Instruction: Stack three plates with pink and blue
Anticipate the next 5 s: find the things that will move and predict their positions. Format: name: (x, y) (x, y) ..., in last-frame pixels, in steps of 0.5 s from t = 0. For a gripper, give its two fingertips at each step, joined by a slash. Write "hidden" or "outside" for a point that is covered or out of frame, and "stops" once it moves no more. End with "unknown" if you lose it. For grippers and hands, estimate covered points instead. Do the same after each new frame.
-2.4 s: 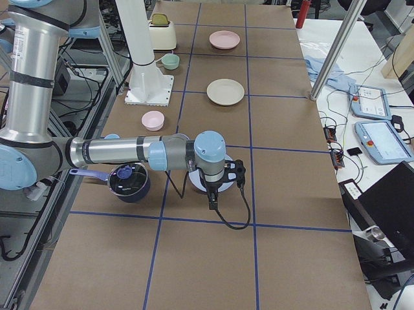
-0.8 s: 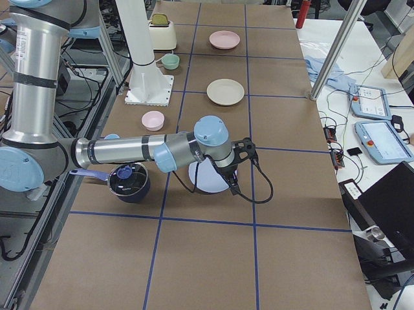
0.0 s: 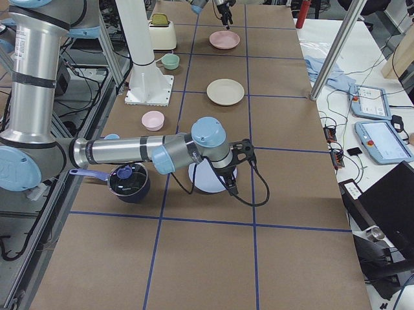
pink plate: (224, 39) (224, 40) (224, 40) (225, 38) (228, 48) (226, 63) (223, 78) (221, 89) stops
robot's left gripper: (227, 28)/(224, 33) (224, 33)/(222, 38) (223, 37)/(223, 38) (226, 33)/(226, 33) (231, 38)/(231, 38) (223, 66)/(223, 67) (220, 77)/(220, 77) (220, 78)/(220, 79) (221, 71)/(220, 75) (224, 52)/(220, 57) (232, 41)/(227, 46)
robot's right gripper: (229, 170)/(235, 191) (229, 170)/(235, 191) (229, 170)/(235, 191) (228, 169)/(235, 191) (228, 169)/(234, 191) (227, 169)/(234, 190) (228, 169)/(234, 190) (228, 168)/(234, 190) (228, 168)/(233, 190) (226, 169)/(229, 191) (218, 174)/(218, 195)

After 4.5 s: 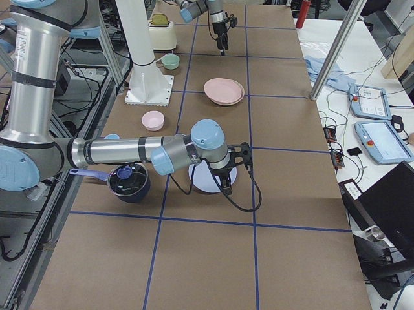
light blue plate: (213, 172) (213, 172) (213, 172) (213, 172) (213, 172) (213, 172) (211, 171) (212, 163) (224, 134) (236, 106) (237, 90)
robot's left gripper: (223, 52)/(220, 57) (231, 42)/(226, 47) (244, 21)/(237, 28) (246, 15)/(238, 21) stops
robot's right gripper: (226, 169)/(230, 190) (218, 174)/(219, 195) (208, 181)/(207, 196) (207, 188)/(206, 200) (207, 189)/(206, 200) (206, 190)/(205, 198) (208, 189)/(208, 196) (211, 187)/(211, 188) (228, 157)/(228, 158) (238, 118)/(237, 119) (230, 100)/(230, 100)

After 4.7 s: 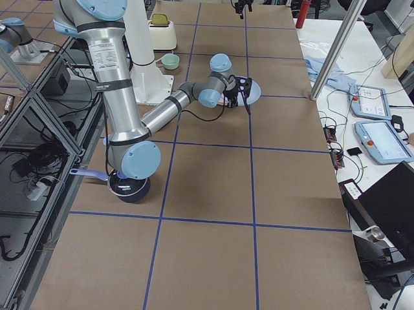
light blue plate: (241, 92) (233, 89) (226, 86) (224, 86) (225, 88) stops
robot's left gripper: (246, 16)/(238, 22) (246, 16)/(238, 22) (246, 16)/(238, 22) (246, 16)/(238, 22) (246, 16)/(238, 23) (245, 13)/(238, 20) (244, 5)/(239, 12) outside/(236, 3) outside outside outside
robot's right gripper: (236, 106)/(236, 106) (226, 98)/(226, 99) (220, 95)/(220, 96) (222, 95)/(220, 98) (227, 90)/(224, 102) (243, 95)/(242, 107) (253, 122)/(257, 137) (240, 164)/(244, 183) (219, 192)/(218, 214) stops

